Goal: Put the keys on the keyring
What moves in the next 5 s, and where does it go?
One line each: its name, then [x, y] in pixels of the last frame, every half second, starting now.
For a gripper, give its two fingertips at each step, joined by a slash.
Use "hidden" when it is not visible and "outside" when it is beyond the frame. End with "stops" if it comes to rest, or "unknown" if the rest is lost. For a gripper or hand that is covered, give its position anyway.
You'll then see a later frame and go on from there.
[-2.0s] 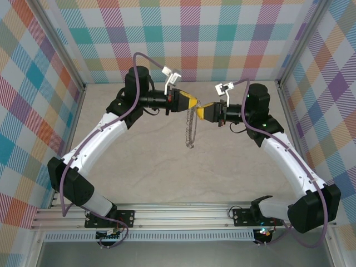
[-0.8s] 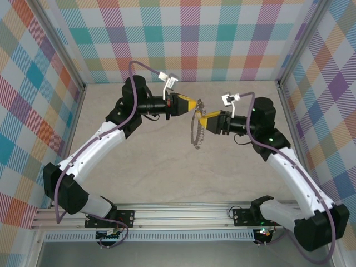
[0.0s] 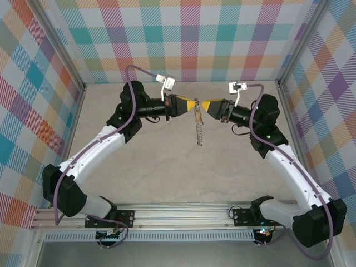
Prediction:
metal keyring plate with small rings: [198, 122] [198, 123] [195, 123] [194, 123] [194, 123] [196, 129] [197, 133] [195, 131] [195, 129] [201, 126] [198, 126]
robot's left gripper: [195, 104]/[195, 104] [195, 103]/[195, 103] [195, 103]/[195, 103] [195, 102]/[195, 103] [194, 102]/[196, 106] [189, 101]/[190, 106] [193, 108]/[194, 111] [197, 110]/[197, 113] [198, 110]/[198, 110] [199, 107]/[199, 107] [198, 107]/[198, 107]
robot's right gripper: [203, 103]/[204, 102] [197, 103]/[198, 103] [197, 102]/[197, 102] [197, 102]/[197, 102] [197, 104]/[198, 104] [200, 110]/[200, 109] [199, 111]/[199, 111] [198, 111]/[198, 110] [199, 109]/[200, 108] [209, 113]/[213, 109] [201, 117]/[205, 112]

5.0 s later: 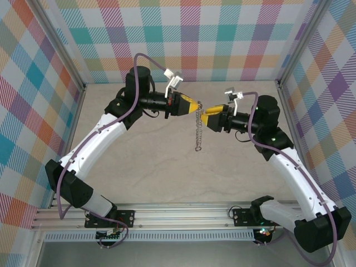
metal keyring plate with small rings: [199, 126] [195, 126] [190, 127] [190, 126] [193, 125] stops
robot's right gripper: [202, 117]/[206, 111] [197, 117]/[198, 115] [195, 119]/[195, 118] [188, 120]/[189, 119] [191, 119]/[191, 119] [195, 123]/[196, 122] [196, 123]/[197, 122] [197, 121]/[198, 120] [200, 121]/[200, 120] [197, 116]/[198, 116] [198, 118]/[198, 117]

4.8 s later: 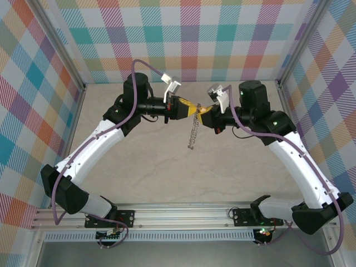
metal keyring plate with small rings: [195, 126] [195, 127] [195, 130] [195, 131] [195, 131] [195, 129] [196, 126] [197, 123] [195, 124] [180, 118] [175, 115]
key with yellow tag: [201, 111] [201, 115] [201, 111] [201, 114] [201, 113] [201, 110] [202, 108] [203, 105] [200, 106] [186, 102] hidden
robot's left gripper: [196, 110]/[196, 110] [196, 110]/[196, 110] [196, 110]/[196, 110] [196, 110]/[196, 110] [196, 110]/[196, 110] [196, 109]/[196, 110] [195, 110]/[196, 112] [191, 110]/[193, 115] [165, 99]/[172, 102] [152, 97]/[160, 98] [152, 98]/[160, 99]
robot's right gripper: [197, 116]/[198, 116] [198, 120]/[198, 120] [197, 117]/[198, 116] [197, 118]/[198, 117] [197, 120]/[198, 120] [197, 116]/[197, 116] [199, 114]/[200, 114] [204, 111]/[205, 110] [201, 113]/[202, 113] [186, 111]/[187, 111] [180, 111]/[180, 110]

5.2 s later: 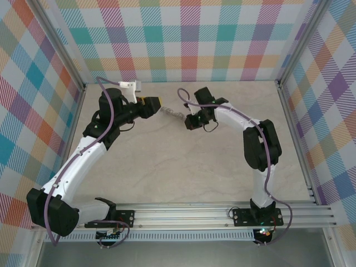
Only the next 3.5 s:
metal keyring plate with small rings: [175, 114] [179, 125] [180, 130] stops
robot's left gripper: [152, 99]/[160, 99] [153, 99]/[161, 99] [154, 100]/[161, 100] [155, 101]/[163, 101] [140, 103]/[155, 105] [114, 124]/[135, 123] [112, 141]/[132, 140] [113, 136]/[131, 134]
robot's right gripper: [187, 126]/[187, 126] [191, 139]/[192, 139] [190, 147]/[190, 147] [185, 150]/[198, 148] [204, 134]/[222, 131] [240, 115]/[262, 119] [239, 131]/[259, 133] [243, 128]/[263, 131]

